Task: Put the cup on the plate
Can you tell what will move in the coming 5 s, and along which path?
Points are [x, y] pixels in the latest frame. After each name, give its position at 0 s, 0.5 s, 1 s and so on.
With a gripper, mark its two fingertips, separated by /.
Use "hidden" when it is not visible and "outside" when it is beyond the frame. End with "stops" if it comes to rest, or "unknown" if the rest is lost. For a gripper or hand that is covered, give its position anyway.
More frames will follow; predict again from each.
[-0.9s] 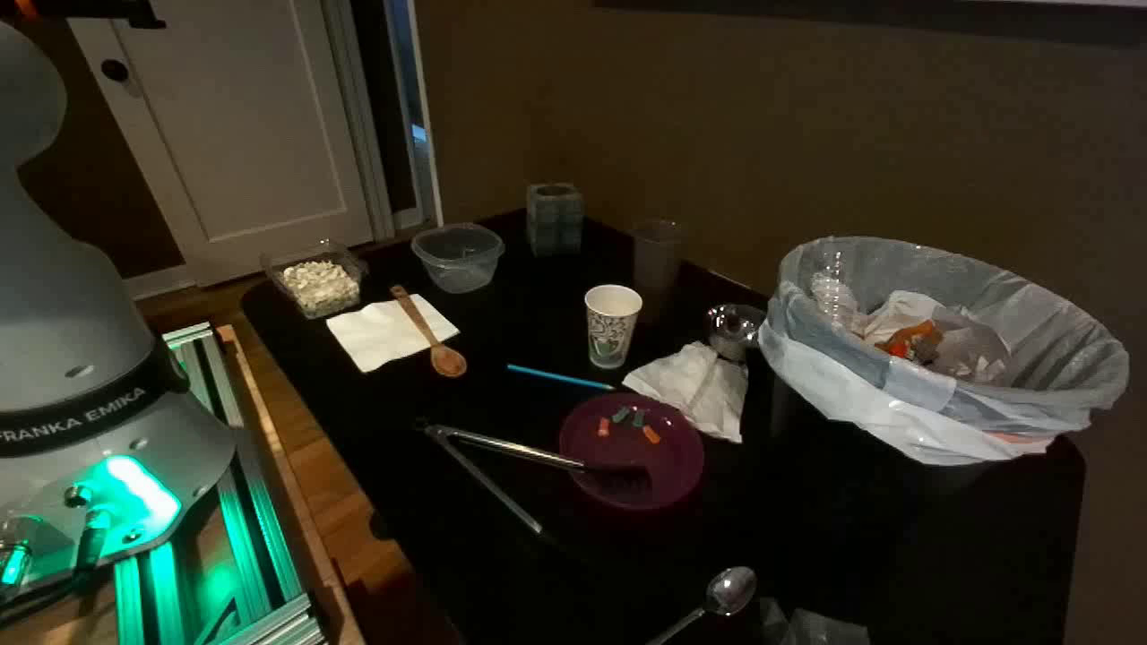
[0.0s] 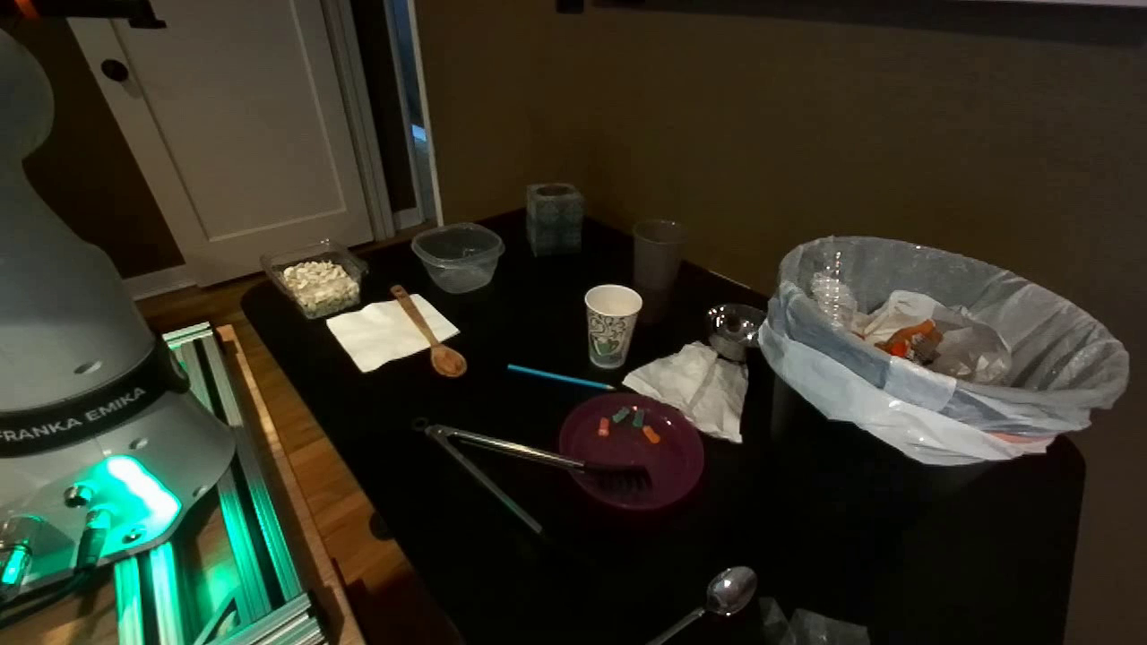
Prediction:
gripper: [630, 3]/[573, 13] [648, 30]/[594, 28] [616, 113]/[602, 94] [621, 118]/[606, 99] [626, 185]/[618, 159] [626, 246]/[613, 215] [605, 259]/[592, 227] [595, 291]/[586, 258] [594, 329]/[597, 296] [600, 337]/[609, 309] [605, 327]/[608, 318]

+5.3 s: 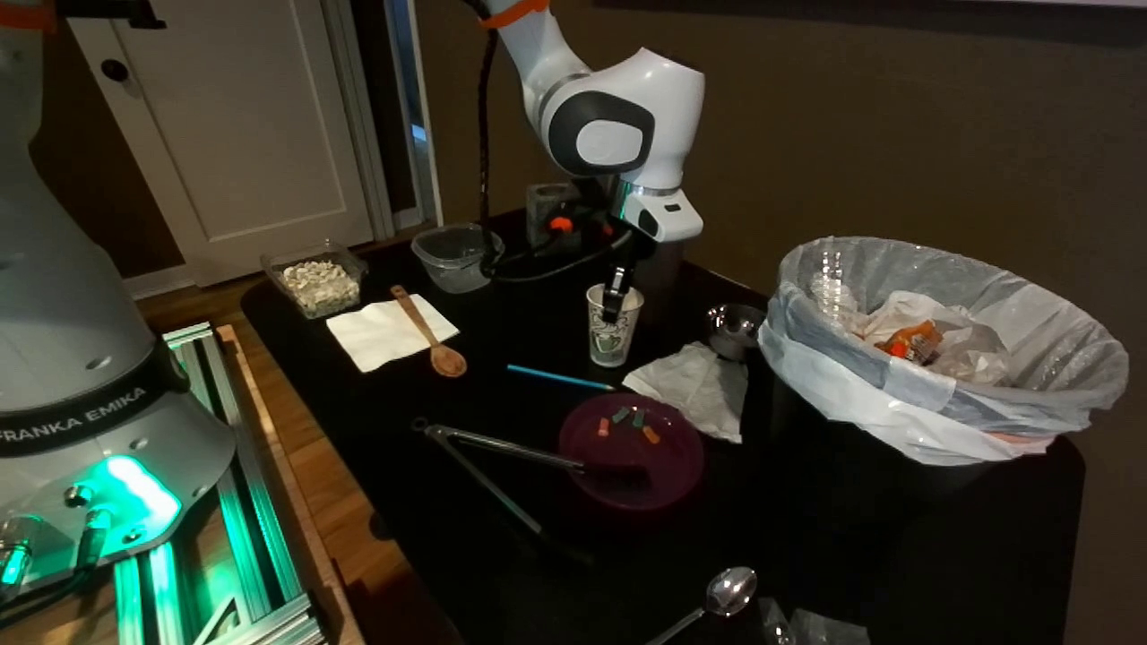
patterned paper cup: [613, 324] [608, 316] [593, 312] [587, 324] [587, 345] [599, 368] [608, 389] [622, 404] [642, 409] [638, 419] [631, 417]
gripper: [609, 319]/[609, 318] [608, 312]/[608, 311] [587, 302]/[587, 301] [551, 318]/[552, 317] [560, 332]/[561, 331] [568, 363]/[570, 362] [572, 380]/[574, 379] [587, 391]/[590, 390] [609, 394]/[611, 394] [605, 403]/[608, 402] [584, 408]/[618, 400]

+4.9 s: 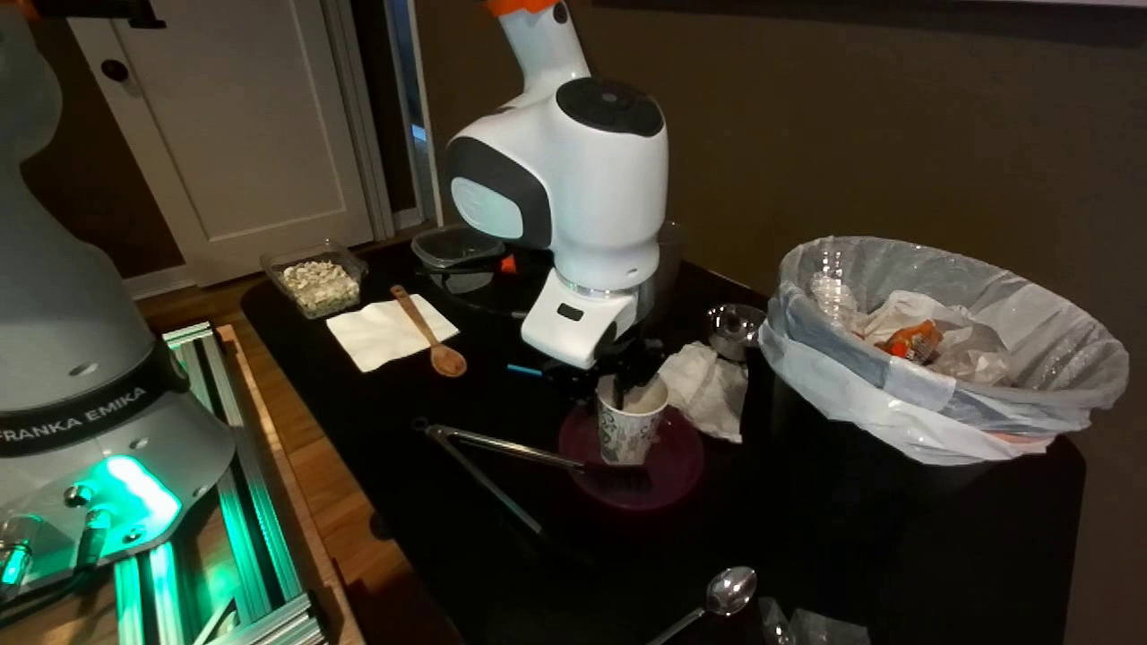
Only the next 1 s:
gripper: [590, 407]/[614, 401] [561, 403]/[623, 388] [553, 369]/[614, 332]

